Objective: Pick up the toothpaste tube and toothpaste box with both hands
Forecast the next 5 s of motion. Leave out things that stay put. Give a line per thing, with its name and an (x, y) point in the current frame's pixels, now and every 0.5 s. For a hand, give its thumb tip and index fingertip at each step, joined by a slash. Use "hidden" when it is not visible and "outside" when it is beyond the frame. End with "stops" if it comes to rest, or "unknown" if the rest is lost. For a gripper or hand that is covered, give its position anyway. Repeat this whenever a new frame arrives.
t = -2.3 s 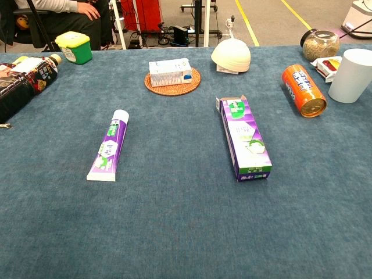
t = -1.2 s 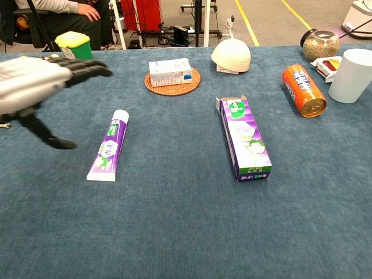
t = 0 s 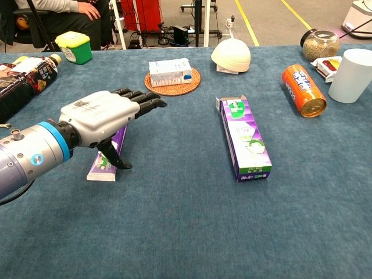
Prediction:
purple toothpaste tube: (109, 146) (103, 144) (97, 140) (93, 131) (93, 131) (93, 131) (90, 130) (83, 124) (66, 101) (33, 55) (7, 18)
left robot hand: (131, 166)/(166, 105) (114, 161)/(145, 101) (95, 154)/(124, 96) (76, 142)/(101, 87) (79, 150)/(107, 102) (85, 148)/(99, 119) (85, 143)/(92, 120) (83, 135)/(84, 115) (66, 112)/(66, 90) (34, 70)/(30, 43) outside
right robot hand: outside outside outside outside outside outside outside outside outside (371, 142)/(313, 93) (310, 166)/(250, 113)

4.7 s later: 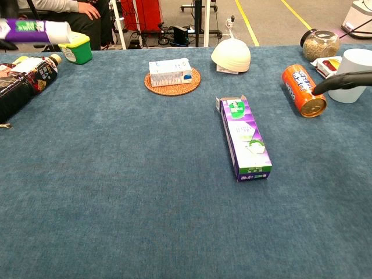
purple toothpaste tube: (16, 30) (0, 9) (0, 15) (0, 21) (0, 24) (0, 21) (0, 21) (0, 22) (0, 25) stops
purple toothpaste box: (244, 138) (244, 138) (245, 138) (256, 131) (279, 115) (279, 115) (279, 115) (279, 120) (282, 133) (285, 143) (285, 143)
right robot hand: (371, 142)/(313, 93) (269, 182)/(209, 126) (251, 212)/(194, 156) (280, 206)/(227, 155) (330, 160)/(284, 119) (287, 146)/(248, 94) (267, 128)/(246, 80) (263, 136)/(243, 88) (267, 144)/(240, 94) (283, 144)/(250, 91) (307, 153)/(275, 100)

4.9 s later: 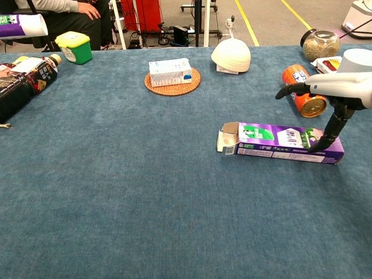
purple toothpaste tube: (0, 27) (0, 30) (0, 31) (0, 38) (9, 50) (62, 68) (101, 79) (123, 85) (138, 91) (153, 85) (184, 75)
purple toothpaste box: (285, 143) (285, 143) (285, 143) (281, 139) (261, 122) (231, 108) (218, 104) (213, 105) (209, 106) (211, 101) (222, 90)
left robot hand: outside outside outside outside (12, 66)/(7, 38) (63, 83)/(62, 57) (100, 93)/(101, 68) (123, 99)/(124, 75) (135, 105)/(136, 80) (146, 87)/(158, 42) outside
right robot hand: (308, 151)/(277, 98) (301, 163)/(270, 110) (297, 162)/(275, 123) (288, 153)/(273, 121) (269, 139)/(255, 104) (239, 125)/(229, 89) (226, 121)/(217, 84) (222, 123)/(213, 86) (217, 124)/(208, 86) (219, 119)/(212, 81) (230, 109)/(226, 71)

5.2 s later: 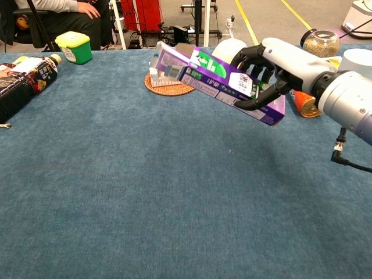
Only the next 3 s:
purple toothpaste tube: (201, 72) (214, 41) (235, 31) (242, 29) (241, 57) (252, 96) (258, 121)
purple toothpaste box: (228, 85) (230, 54) (234, 29) (241, 27) (239, 54) (247, 95) (253, 121)
right robot hand: (235, 105)/(233, 66) (234, 76)/(238, 37) (232, 47)/(243, 6) (235, 38)/(248, 3) (237, 69)/(246, 35) (252, 111)/(247, 78) (266, 128)/(243, 82)

